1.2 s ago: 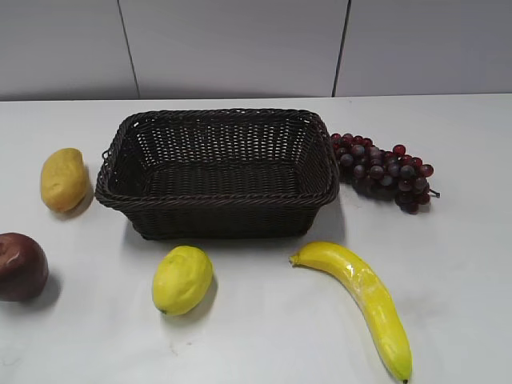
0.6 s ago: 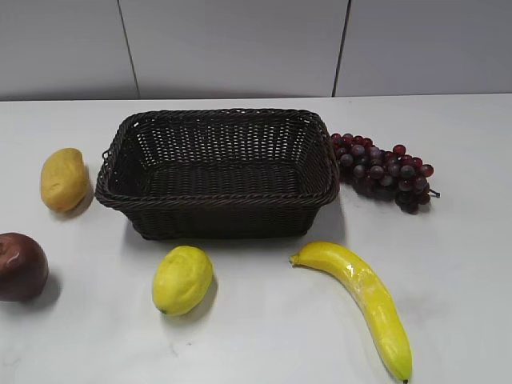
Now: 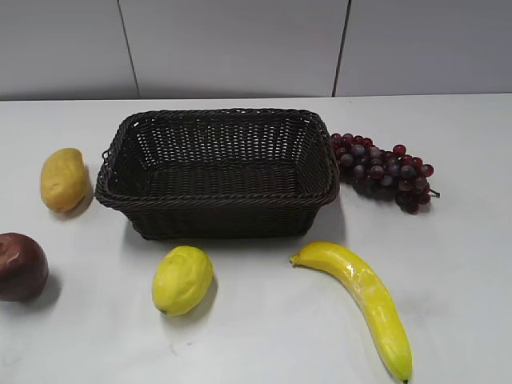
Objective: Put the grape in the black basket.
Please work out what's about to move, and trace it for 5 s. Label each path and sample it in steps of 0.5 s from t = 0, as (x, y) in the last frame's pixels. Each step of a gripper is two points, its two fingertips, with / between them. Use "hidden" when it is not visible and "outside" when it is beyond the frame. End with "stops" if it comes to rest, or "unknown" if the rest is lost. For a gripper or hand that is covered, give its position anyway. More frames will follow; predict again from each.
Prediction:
bunch of purple grapes: (382, 170) (382, 170) (382, 170) (383, 170) (384, 171) (385, 172) (395, 153) (396, 98) (329, 118) (261, 138) (235, 163)
robot's right gripper: outside outside (481, 119)/outside (395, 126)/(438, 121) (364, 158)/(397, 144) (363, 180)/(386, 169) (368, 170)/(381, 165) (376, 34)/(391, 31) outside (219, 100)/(231, 96) (212, 140)/(243, 126)

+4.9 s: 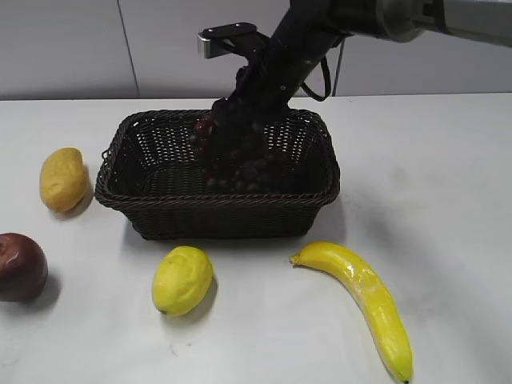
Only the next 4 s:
bunch of purple grapes: (242, 158) (229, 167) stops
robot's right gripper: (214, 145)/(242, 132) (235, 96)/(267, 78) outside (433, 71)/(487, 47) outside outside outside stops

